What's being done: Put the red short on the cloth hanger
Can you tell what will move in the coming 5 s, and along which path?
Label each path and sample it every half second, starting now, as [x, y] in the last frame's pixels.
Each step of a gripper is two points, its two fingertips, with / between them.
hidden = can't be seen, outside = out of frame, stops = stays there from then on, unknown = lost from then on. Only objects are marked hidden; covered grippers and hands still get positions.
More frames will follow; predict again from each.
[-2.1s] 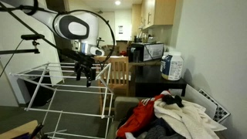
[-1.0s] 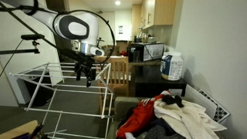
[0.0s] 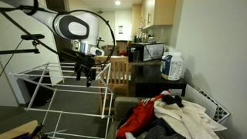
gripper: [88, 87]/[79, 81] [88, 87]/[79, 81] [89, 86]/[79, 81] [105, 80]/[96, 76] [123, 80]/[114, 76] [140, 86]/[131, 82] [144, 97]/[135, 92] [145, 104]/[136, 100] [151, 110]/[140, 106] [152, 109]/[142, 106] [155, 106]/[149, 105]

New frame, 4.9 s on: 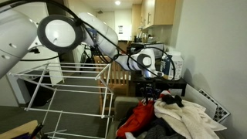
gripper: [155, 105]/[148, 104] [151, 110]/[145, 108] [123, 104]/[114, 102] [121, 97]/[112, 96] [132, 96]/[122, 94] [137, 98]/[127, 95] [134, 105]/[124, 100] [139, 113]/[128, 109] [141, 116]/[131, 112] [142, 109]/[134, 107] [146, 107]/[138, 106]

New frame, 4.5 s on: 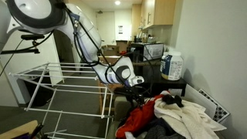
red shorts with white stripes: [140, 115] [140, 116] [140, 116] [140, 116] [137, 112] [135, 108] [132, 101] [129, 91] [127, 82] [127, 75] [119, 70]
gripper: [141, 109]/[133, 107] [146, 106]/[138, 106] [145, 114]/[135, 113] [149, 123]/[142, 121] [145, 121]/[144, 121] [134, 106]/[133, 106] [128, 85]/[128, 85] [125, 75]/[125, 75] [126, 63]/[125, 63] [125, 55]/[125, 55] [118, 51]/[117, 51]

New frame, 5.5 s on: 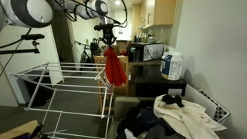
red shorts with white stripes: [115, 69] [110, 67] [104, 66] [101, 67] [97, 69] [93, 71] [91, 71] [90, 71] [89, 73] [91, 76] [98, 82]
gripper: [111, 49]/[111, 49] [103, 48]/[103, 48] [96, 50]/[95, 50] [86, 54]/[86, 54] [79, 59]/[79, 59] [76, 62]/[75, 62] [72, 64]/[71, 64] [70, 66]/[70, 65] [68, 67]/[68, 67] [69, 67]/[64, 66] [74, 67]/[63, 64]

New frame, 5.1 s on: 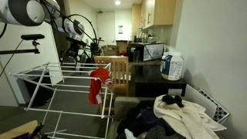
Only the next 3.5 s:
gripper: [75, 67]/[63, 64] [86, 65]/[73, 62] [106, 60]/[94, 59] [118, 66]/[107, 65] [123, 79]/[113, 76] [115, 107]/[106, 98] [92, 121]/[87, 110] [93, 120]/[87, 109]

